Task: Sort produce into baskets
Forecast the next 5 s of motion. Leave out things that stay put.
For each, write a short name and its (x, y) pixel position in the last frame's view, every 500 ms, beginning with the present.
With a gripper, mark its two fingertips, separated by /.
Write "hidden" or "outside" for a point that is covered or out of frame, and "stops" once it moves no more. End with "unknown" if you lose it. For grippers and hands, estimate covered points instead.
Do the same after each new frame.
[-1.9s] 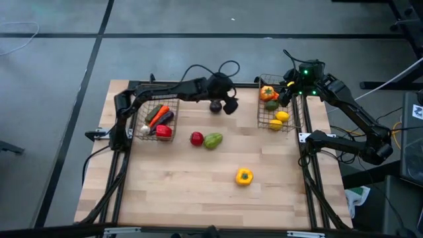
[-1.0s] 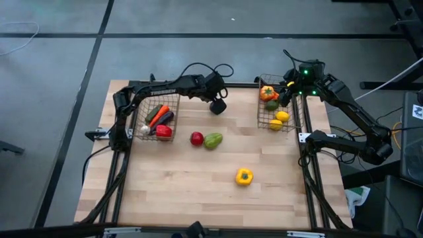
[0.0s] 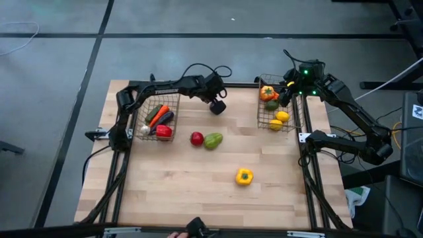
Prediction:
robot's left gripper: (214, 96)/(222, 106) (212, 98)/(221, 108) (211, 101)/(220, 111) (212, 102)/(221, 112) (214, 103)/(221, 114) (214, 104)/(221, 113) (214, 101)/(220, 110) (202, 93)/(209, 103) (175, 95)/(181, 107) (168, 100)/(175, 111) (166, 95)/(174, 104)

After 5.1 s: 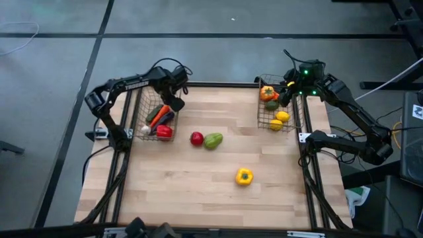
robot's left gripper: (166, 96)/(174, 105) (164, 99)/(173, 108) (164, 99)/(174, 109) (166, 91)/(178, 99) (188, 93)/(195, 102) (207, 113)/(208, 127) (214, 126)/(213, 143) (214, 125)/(213, 142) (211, 125)/(210, 142) (201, 128)/(201, 145) (198, 131)/(197, 146)
robot's right gripper: (274, 90)/(280, 84) (274, 90)/(280, 84) (274, 90)/(280, 84) (274, 90)/(280, 84) (274, 90)/(280, 84) (274, 90)/(280, 84) (274, 90)/(280, 83) (269, 95)/(273, 90) (267, 105)/(268, 100) (262, 115)/(262, 109) (260, 120)/(260, 113)

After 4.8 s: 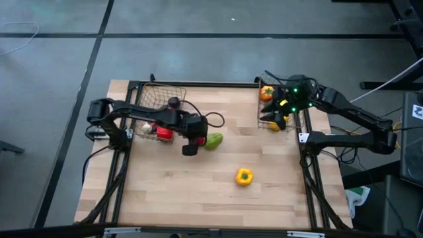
red pomegranate: (197, 139) (197, 139) (197, 139) (197, 139) (198, 137) (205, 132) (223, 123) (245, 111) (255, 111) (263, 111) (262, 110)
robot's left gripper: (199, 131)/(198, 147) (197, 129)/(197, 144) (198, 131)/(197, 146) (198, 131)/(197, 146) (199, 132)/(199, 144) (202, 128)/(202, 141) (225, 116)/(226, 130) (244, 105)/(247, 120) (259, 103)/(263, 118) (264, 105)/(268, 119) (262, 104)/(267, 117)
robot's right gripper: (260, 119)/(261, 112) (260, 120)/(260, 113) (260, 120)/(260, 113) (260, 119)/(261, 112) (259, 119)/(260, 112) (257, 111)/(258, 104) (262, 96)/(267, 90) (277, 92)/(284, 86) (277, 92)/(285, 86) (275, 94)/(282, 88) (270, 100)/(276, 94)

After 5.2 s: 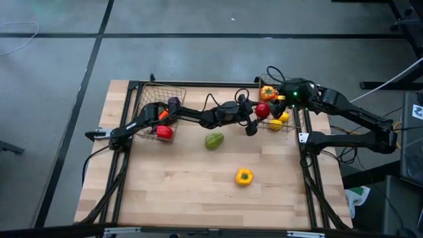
robot's left gripper: (262, 104)/(267, 117) (262, 105)/(267, 118) (263, 106)/(267, 119) (263, 108)/(266, 122) (262, 107)/(266, 122) (262, 106)/(266, 122) (263, 106)/(267, 122) (257, 109)/(261, 125) (220, 121)/(230, 133) (216, 130)/(224, 143) (214, 133)/(220, 147)

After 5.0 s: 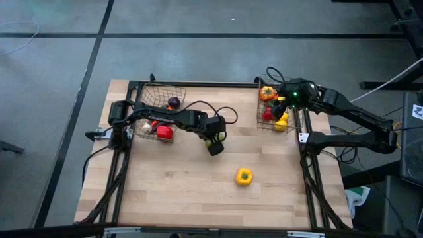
green chayote: (214, 140) (214, 140) (214, 140) (214, 139) (214, 136) (215, 130) (214, 122) (190, 107) hidden hidden hidden
robot's left gripper: (214, 133)/(220, 147) (211, 134)/(217, 148) (210, 134)/(217, 147) (209, 133)/(217, 146) (209, 133)/(216, 144) (209, 132)/(216, 142) (205, 117)/(212, 128) (177, 96)/(188, 105) (160, 101)/(172, 110) (160, 112)/(172, 119) (163, 112)/(175, 119)

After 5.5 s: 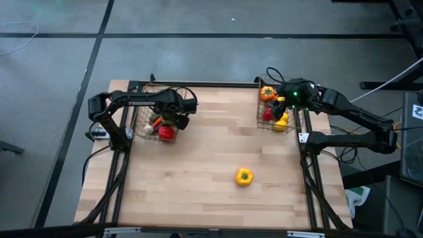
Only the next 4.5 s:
robot's left gripper: (162, 114)/(174, 121) (163, 114)/(174, 122) (162, 113)/(174, 121) (164, 109)/(177, 118) (184, 104)/(195, 115) (216, 109)/(224, 123) (232, 128)/(237, 144) (238, 141)/(241, 158) (241, 155)/(242, 173) (240, 159)/(241, 177)
robot's right gripper: (270, 102)/(275, 95) (270, 102)/(275, 95) (270, 102)/(275, 95) (270, 102)/(275, 95) (270, 102)/(275, 95) (269, 100)/(274, 94) (262, 124)/(263, 117) (261, 147)/(261, 138) (259, 173)/(258, 163) (259, 185)/(258, 175)

